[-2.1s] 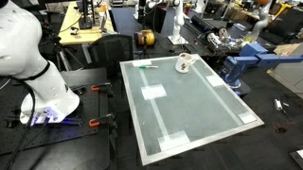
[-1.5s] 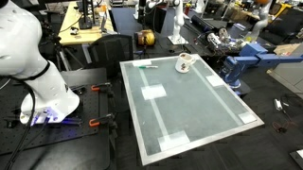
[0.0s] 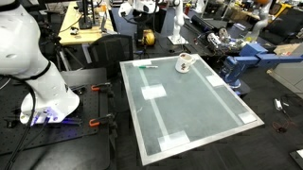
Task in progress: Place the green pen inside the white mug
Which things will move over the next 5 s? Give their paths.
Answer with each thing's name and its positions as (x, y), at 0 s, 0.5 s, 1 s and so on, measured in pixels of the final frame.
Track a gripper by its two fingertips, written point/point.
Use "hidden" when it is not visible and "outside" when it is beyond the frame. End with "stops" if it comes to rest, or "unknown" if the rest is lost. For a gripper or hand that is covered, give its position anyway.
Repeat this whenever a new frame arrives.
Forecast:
gripper: (140, 44)/(140, 37) (143, 54)/(143, 46) (145, 62)/(144, 54) (145, 62)/(144, 54) (146, 65)/(146, 58) (149, 68)/(148, 60) (149, 69)/(148, 61) (149, 69)/(148, 65) (149, 68)/(149, 66) stops

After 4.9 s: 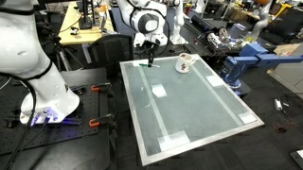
green pen: (149, 65) (151, 64) (158, 60) (163, 59) (164, 57) (171, 51) (174, 43) hidden hidden hidden hidden
gripper: (150, 66)/(150, 65) (152, 65)/(152, 64) (159, 62)/(159, 60) (164, 61)/(163, 60) (164, 60)/(164, 59) (173, 53)/(172, 51) (175, 44)/(174, 42) (179, 41)/(177, 40) (179, 44)/(178, 43) (182, 37)/(180, 36) (181, 39)/(179, 38)

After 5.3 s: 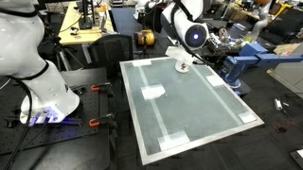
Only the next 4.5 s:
gripper: (182, 41)/(180, 40) (189, 39)/(187, 39) (189, 42)/(187, 41) (188, 46)/(186, 45) (189, 49)/(187, 49) (191, 51)/(188, 50) (196, 51)/(186, 48) (200, 45)/(187, 42) (200, 32)/(185, 30) (194, 22)/(178, 22)

